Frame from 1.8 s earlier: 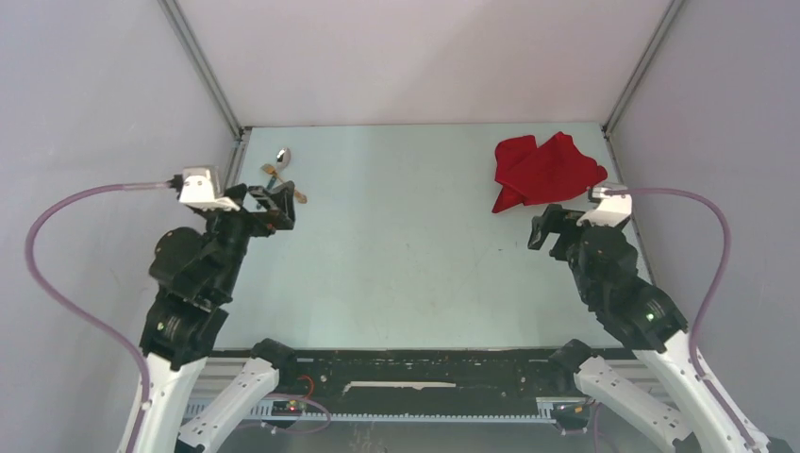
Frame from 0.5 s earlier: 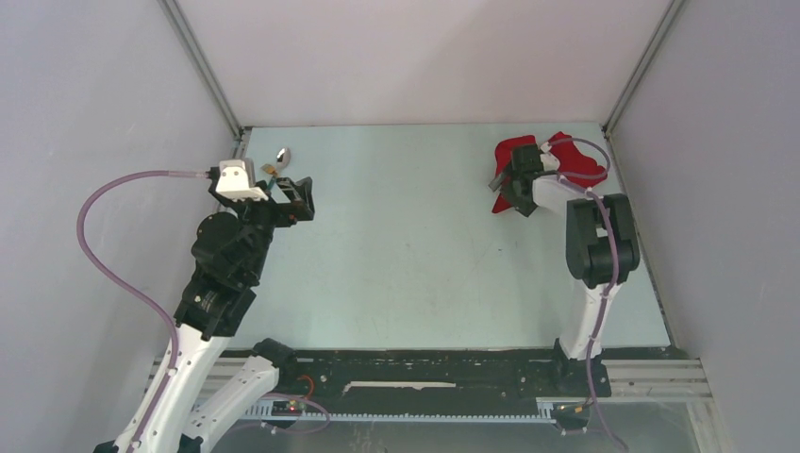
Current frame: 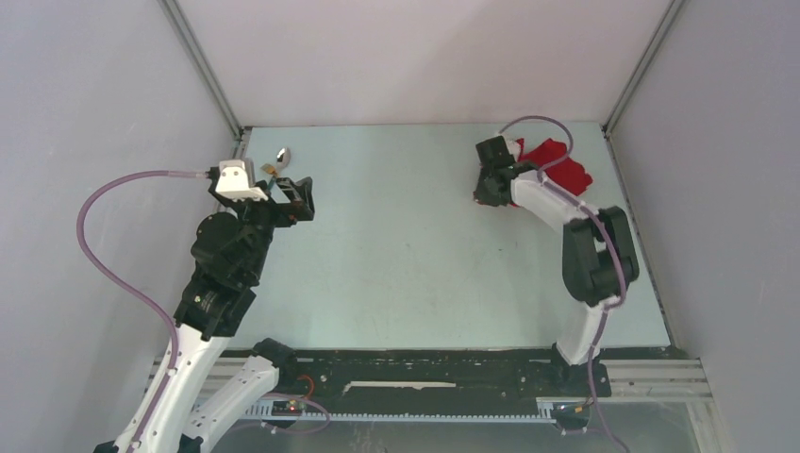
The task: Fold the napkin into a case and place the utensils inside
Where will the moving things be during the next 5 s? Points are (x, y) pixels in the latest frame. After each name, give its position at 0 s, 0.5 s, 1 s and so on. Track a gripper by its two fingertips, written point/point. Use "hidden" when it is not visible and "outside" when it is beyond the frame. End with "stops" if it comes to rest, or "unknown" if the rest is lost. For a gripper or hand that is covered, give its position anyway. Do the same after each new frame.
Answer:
red cloth napkin: (535, 174) (415, 253) (427, 256) (435, 253) (442, 249) (448, 244) (446, 229) (435, 163) (427, 130) (415, 182) (403, 234)
robot's left gripper: (268, 179)/(309, 176) (288, 185)/(324, 177) (345, 295)/(369, 276) (364, 300)/(375, 278) (396, 304)/(402, 281) (413, 292)/(414, 279) (401, 264)/(401, 264) (377, 114)/(377, 114) (360, 122)/(360, 122) (321, 299)/(344, 278) (325, 281)/(349, 261)
robot's right gripper: (483, 202)/(483, 202) (427, 292)/(427, 292) (447, 300)/(447, 300) (452, 284)/(452, 284) (457, 268)/(457, 268) (460, 250)/(460, 250) (480, 235)/(480, 235) (513, 122)/(513, 122) (503, 132)/(503, 132) (476, 296)/(500, 298) (487, 236)/(503, 246)

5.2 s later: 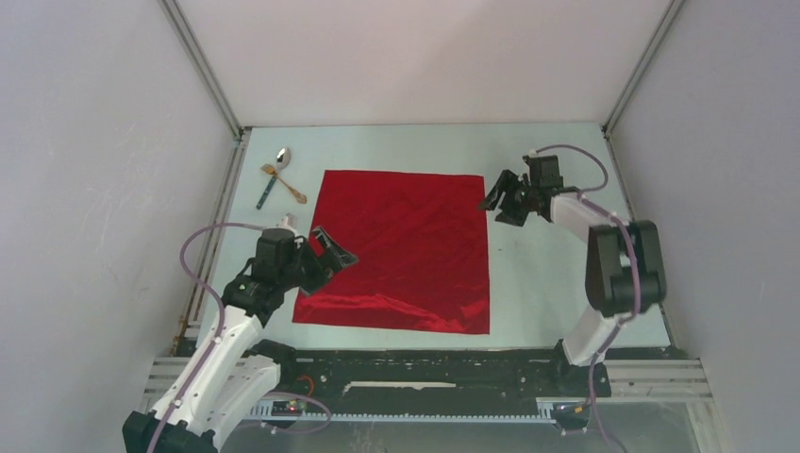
red cloth napkin: (399, 253) (399, 253) (399, 253) (410, 247) (426, 239) stops
robot's left gripper: (332, 277)/(355, 258) (329, 279)/(352, 263) (328, 278)/(351, 261) (328, 275)/(352, 258) (331, 277)/(354, 259) (343, 270)/(368, 254) (347, 270)/(371, 257) (348, 270)/(372, 258) (348, 270)/(372, 258) (348, 270)/(371, 258) (321, 282)/(348, 264)
robot's right gripper: (481, 207)/(497, 217) (481, 182)/(493, 190) (475, 181)/(490, 182) (496, 183)/(496, 183) (504, 162)/(517, 163) (495, 239)/(516, 244) (505, 299)/(524, 308) (502, 305)/(518, 316) (505, 311)/(519, 323) (505, 313)/(510, 318) (511, 319)/(511, 319)

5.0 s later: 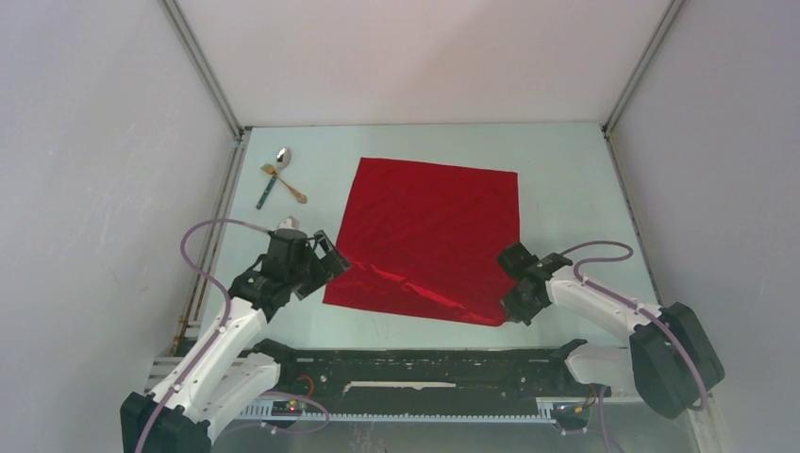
red cloth napkin: (429, 241) (431, 243) (434, 244) (435, 244) (436, 244) (435, 236) (420, 243) (424, 251) (444, 250) (441, 225) (440, 229)
robot's left gripper: (322, 281)/(348, 263) (318, 308)/(338, 291) (322, 315)/(340, 299) (326, 316)/(342, 303) (339, 307)/(339, 307) (340, 280)/(340, 280) (306, 186)/(306, 186) (316, 133)/(316, 133) (364, 157)/(364, 157) (365, 184)/(365, 184) (355, 248)/(355, 248)
robot's right gripper: (510, 319)/(510, 319) (521, 316)/(521, 316) (523, 314)/(523, 314) (524, 313)/(524, 313) (525, 312)/(525, 312) (518, 295)/(518, 295) (543, 235)/(543, 235) (557, 165)/(557, 165) (524, 171)/(524, 171) (518, 180)/(518, 180) (521, 246)/(521, 246)

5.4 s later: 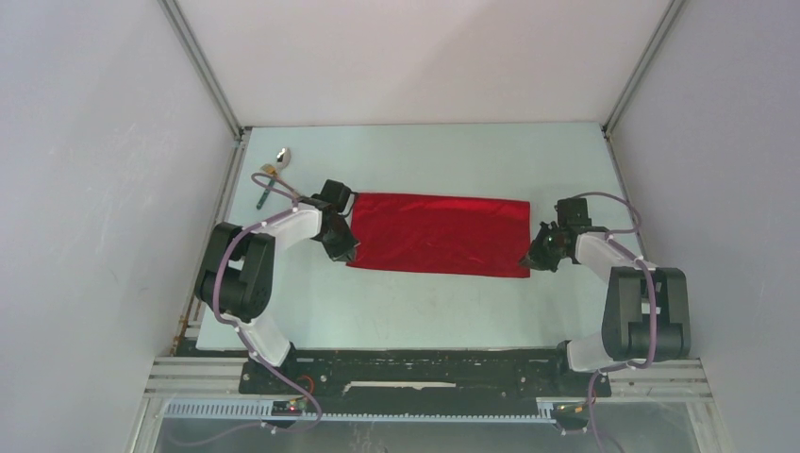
robot's left gripper: (353, 259)/(353, 259) (351, 258)/(351, 258) (351, 258)/(351, 258) (351, 258)/(351, 258) (337, 261)/(352, 253) (356, 256)/(374, 247) (348, 260)/(367, 252) (350, 259)/(370, 251) (347, 262)/(367, 254) (347, 262)/(367, 253) (353, 253)/(374, 243)
robot's right gripper: (521, 263)/(521, 263) (522, 261)/(522, 261) (522, 263)/(522, 263) (522, 263)/(522, 263) (527, 258)/(539, 265) (502, 255)/(516, 263) (497, 256)/(515, 265) (516, 251)/(533, 261) (513, 252)/(527, 261) (518, 254)/(525, 259) (507, 253)/(522, 261)

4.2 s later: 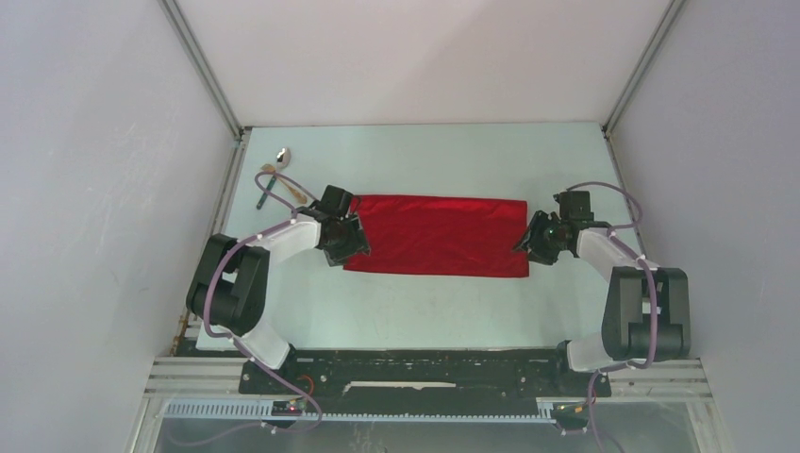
robot's left gripper: (347, 262)/(367, 253) (346, 261)/(367, 252) (351, 260)/(373, 248) (365, 205)/(389, 189) (370, 197)/(387, 179) (363, 197)/(380, 177) (376, 187)/(396, 169) (362, 194)/(380, 175) (355, 204)/(374, 185) (337, 250)/(352, 237) (334, 273)/(347, 263)
robot's right gripper: (515, 250)/(526, 257) (522, 261)/(535, 268) (498, 256)/(513, 265) (490, 206)/(507, 219) (486, 190)/(497, 206) (503, 183)/(514, 201) (480, 167)/(495, 184) (415, 188)/(425, 206) (425, 180)/(436, 198) (457, 182)/(479, 196) (478, 231)/(505, 242)

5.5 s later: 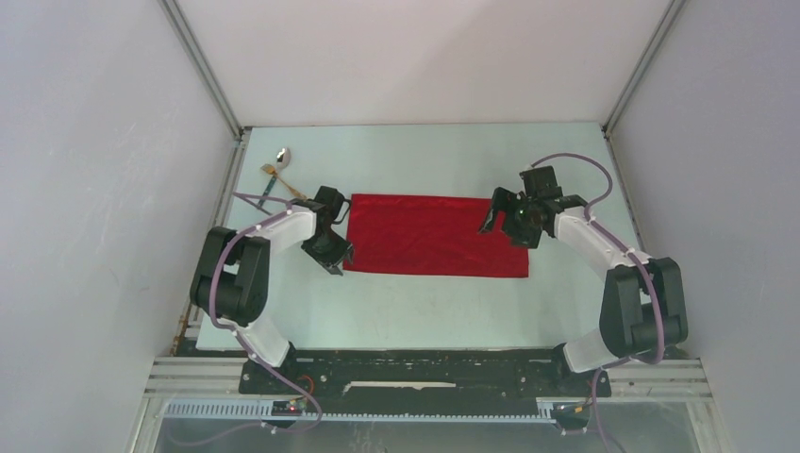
robot's left gripper: (341, 273)/(349, 265) (343, 272)/(347, 267) (348, 269)/(348, 269) (357, 275)/(357, 275) (349, 285)/(349, 285) (349, 292)/(349, 292) (330, 304)/(352, 284) (355, 252)/(380, 234) (356, 225)/(372, 202) (348, 220)/(362, 196) (345, 207)/(362, 184)
robot's right gripper: (481, 232)/(509, 243) (488, 238)/(517, 249) (509, 238)/(536, 252) (513, 239)/(539, 251) (509, 238)/(536, 245) (509, 238)/(533, 240) (506, 239)/(531, 241) (493, 212)/(518, 220) (469, 188)/(485, 202) (479, 189)/(493, 204) (496, 180)/(512, 196)

